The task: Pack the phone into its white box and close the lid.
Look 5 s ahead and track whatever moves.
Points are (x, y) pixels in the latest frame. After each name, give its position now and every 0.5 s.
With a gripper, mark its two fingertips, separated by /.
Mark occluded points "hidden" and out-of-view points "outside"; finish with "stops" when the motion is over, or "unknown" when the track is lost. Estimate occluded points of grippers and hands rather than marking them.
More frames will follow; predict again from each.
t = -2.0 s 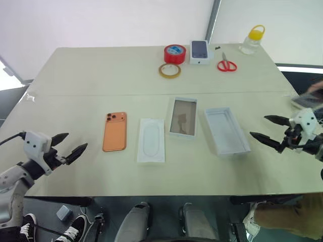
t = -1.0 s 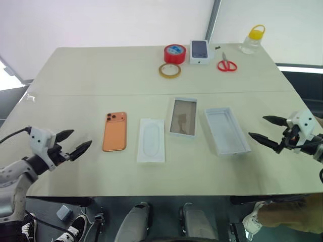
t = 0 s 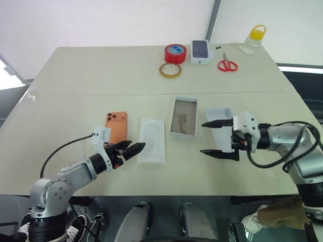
white insert tray: (151, 140) (151, 140) (159, 141) (144, 121) (140, 117) (141, 112) (153, 122) (166, 123) (171, 127) (174, 132) (172, 131)
white box base with brown interior: (184, 117) (184, 117) (184, 117) (184, 117) (184, 117) (175, 126) (173, 132) stops
left gripper: (132, 141)/(146, 143) (149, 144)/(153, 142) (150, 150)/(152, 148) (136, 131)/(138, 129) (131, 128)/(133, 126) (133, 124)/(135, 122) (143, 133)/(145, 131) (156, 133)/(158, 131) (160, 131)/(164, 129) (160, 127)/(166, 126) (111, 117)/(126, 122)
right gripper: (201, 126)/(200, 151) (201, 123)/(199, 147) (201, 120)/(198, 145) (185, 117)/(179, 138) (177, 132)/(175, 140) (170, 144)/(169, 146) (167, 149)/(168, 157) (197, 121)/(192, 140) (196, 114)/(191, 130) (182, 112)/(179, 121) (167, 131)/(167, 132)

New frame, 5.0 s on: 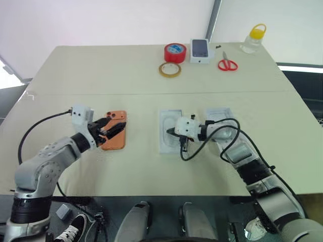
orange smartphone: (115, 131) (115, 131) (113, 131) (113, 131) (113, 131) (116, 127) (116, 129) (115, 128) (114, 126) (117, 125) (120, 123)
left gripper: (111, 117)/(126, 122) (105, 117)/(121, 120) (101, 117)/(113, 118) (98, 122)/(101, 121) (108, 127)/(112, 125) (119, 125)/(123, 122) (119, 131)/(121, 129) (118, 130)/(120, 128) (117, 129)/(119, 127) (119, 128)/(121, 126) (122, 127)/(124, 125)
right gripper: (167, 131)/(167, 132) (170, 132)/(170, 133) (158, 128)/(158, 129) (133, 118)/(133, 119) (123, 129)/(123, 131) (126, 129)/(126, 131) (126, 128)/(126, 131) (132, 123)/(131, 133) (141, 118)/(137, 136) (155, 132)/(153, 147) (166, 148)/(166, 155)

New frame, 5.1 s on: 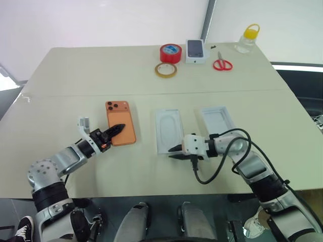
orange smartphone: (121, 123) (130, 122) (142, 120) (152, 124) (157, 127) (156, 127) (155, 128) (166, 130) (183, 132) (193, 134) (192, 135)
white insert tray: (170, 131) (163, 131) (157, 129) (155, 129) (155, 129) (155, 129) (155, 129) hidden hidden hidden hidden
white box base with brown interior: (170, 132) (163, 131) (157, 130) (155, 129) (155, 129) (155, 129) (155, 129) (166, 131) (184, 133) (194, 135) (193, 135)
white box lid with orange phone picture: (223, 130) (223, 130) (225, 130) (225, 131) (225, 131) (225, 131) (225, 131) (228, 131) (232, 132) stops
left gripper: (123, 127)/(125, 125) (132, 125)/(135, 123) (144, 125)/(147, 123) (151, 126)/(154, 124) (151, 124)/(155, 122) (146, 126)/(149, 124) (140, 129)/(142, 128) (151, 132)/(153, 131) (168, 135)/(170, 134) (178, 137)/(179, 136) (176, 136)/(178, 135)
right gripper: (168, 151)/(169, 156) (172, 143)/(172, 151) (176, 132)/(175, 147) (183, 126)/(181, 143) (182, 123)/(179, 140) (177, 124)/(176, 135) (174, 125)/(174, 128) (181, 127)/(181, 129) (197, 130)/(197, 131) (206, 131)/(207, 133) (206, 131)/(206, 133)

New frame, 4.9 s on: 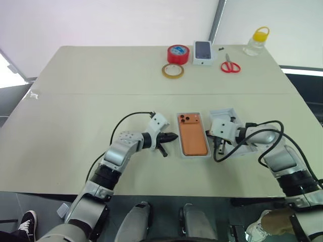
white box lid with orange phone picture: (233, 132) (235, 131) (238, 129) (238, 129) (238, 129) (238, 129) (238, 129) (238, 129) (238, 128) (231, 116) (200, 84)
left gripper: (177, 137)/(179, 136) (174, 135)/(175, 134) (161, 127)/(164, 129) (141, 114)/(153, 129) (136, 118)/(146, 135) (134, 120)/(144, 139) (135, 119)/(146, 138) (136, 118)/(149, 137) (138, 118)/(151, 137) (138, 117)/(150, 136) (138, 115)/(151, 133)
right gripper: (205, 132)/(206, 134) (208, 127)/(208, 129) (210, 120)/(208, 126) (224, 108)/(210, 125) (222, 127)/(213, 139) (221, 134)/(212, 137) (220, 132)/(210, 132) (220, 132)/(212, 132) (224, 130)/(221, 130) (218, 119)/(215, 118) (190, 91)/(187, 89)

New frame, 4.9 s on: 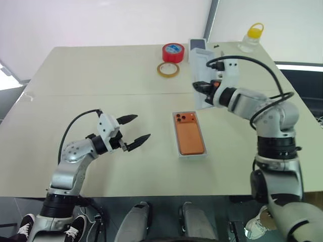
white box lid with orange phone picture: (206, 79) (175, 103) (165, 127) (172, 128) (180, 129) (182, 135) (182, 137) (186, 134) (190, 131) (193, 131) (193, 133)
left gripper: (138, 115)/(151, 134) (137, 112)/(151, 129) (144, 114)/(155, 127) (160, 121)/(166, 126) (176, 128)/(177, 126) (173, 132)/(175, 131) (164, 137)/(165, 135) (167, 134)/(169, 132) (171, 130)/(173, 128) (175, 129)/(176, 127) (175, 129)/(176, 128)
right gripper: (195, 86)/(192, 84) (170, 108)/(168, 106) (165, 126)/(162, 125) (177, 117)/(175, 116) (190, 109)/(188, 107) (200, 113)/(199, 112) (198, 119)/(197, 117) (200, 122)/(199, 120) (203, 124)/(202, 122) (206, 125)/(205, 124) (206, 129)/(205, 128)

